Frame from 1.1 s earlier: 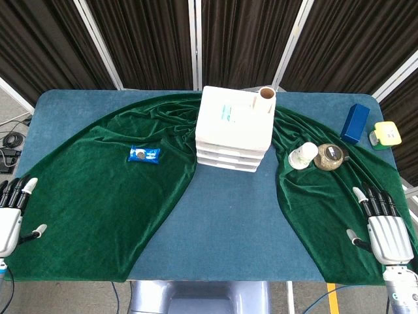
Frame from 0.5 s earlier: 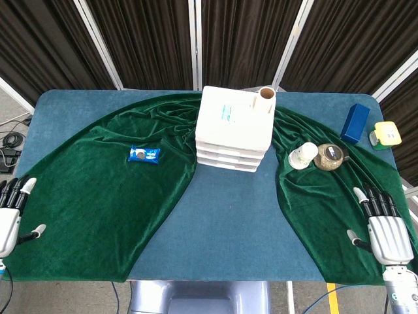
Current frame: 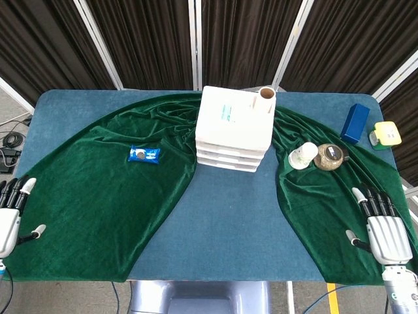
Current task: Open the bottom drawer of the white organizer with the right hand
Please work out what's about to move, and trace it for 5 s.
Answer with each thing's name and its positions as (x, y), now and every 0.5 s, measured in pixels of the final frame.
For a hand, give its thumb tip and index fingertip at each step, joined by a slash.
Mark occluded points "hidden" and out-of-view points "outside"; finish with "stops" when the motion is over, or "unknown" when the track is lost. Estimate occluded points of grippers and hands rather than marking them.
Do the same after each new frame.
left robot hand: (44, 226)/(35, 179) (43, 224)/(30, 178) (40, 223)/(25, 176) (40, 222)/(24, 175) (43, 223)/(29, 175) (45, 223)/(34, 175) (47, 223)/(37, 175) (50, 224)/(41, 176) (51, 224)/(42, 177) (52, 225)/(44, 177) (53, 226)/(46, 178)
right robot hand: (347, 231)/(353, 189) (305, 221)/(309, 186) (245, 217)/(244, 190) (217, 205)/(217, 184) (213, 195)/(213, 178) (212, 186)/(215, 169) (216, 177)/(218, 163) (217, 179)/(221, 164) (219, 177)/(222, 164) (219, 176)/(218, 165) (218, 181)/(216, 169)

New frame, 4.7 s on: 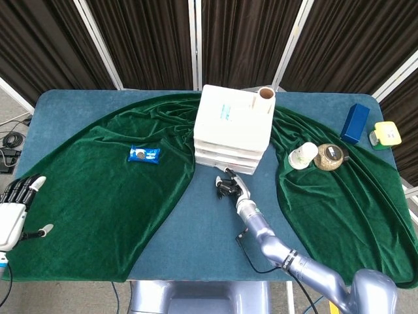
translucent bottom drawer: (229, 150) (227, 155) (227, 155) (227, 155) (227, 155) (227, 155) (227, 155) (226, 157) (224, 166) (223, 175) (223, 177)
right robot hand: (218, 177)/(216, 165) (218, 184)/(216, 171) (219, 189)/(220, 173) (222, 195)/(224, 174) (231, 195)/(228, 173) (238, 189)/(237, 170) (241, 188)/(240, 170) (241, 188)/(237, 174) (240, 192)/(235, 183) (242, 200)/(235, 193) (245, 201)/(244, 179)

